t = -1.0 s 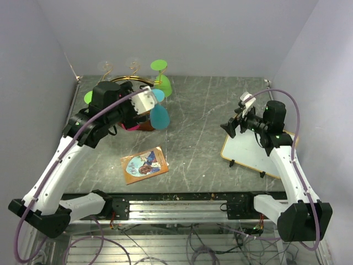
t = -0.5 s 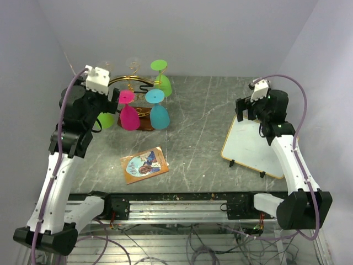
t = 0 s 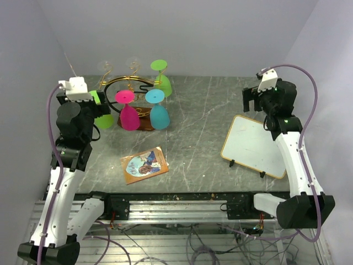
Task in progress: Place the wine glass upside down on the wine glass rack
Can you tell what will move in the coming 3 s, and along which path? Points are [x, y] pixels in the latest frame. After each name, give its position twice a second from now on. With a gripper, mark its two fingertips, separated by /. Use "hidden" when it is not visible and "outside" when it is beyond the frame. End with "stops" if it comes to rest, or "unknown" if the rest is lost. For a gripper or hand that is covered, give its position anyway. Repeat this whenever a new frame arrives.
robot's right gripper: [244, 98]/[266, 93] [247, 103]/[271, 96] [254, 108]/[278, 102] [255, 109]/[279, 104] stops

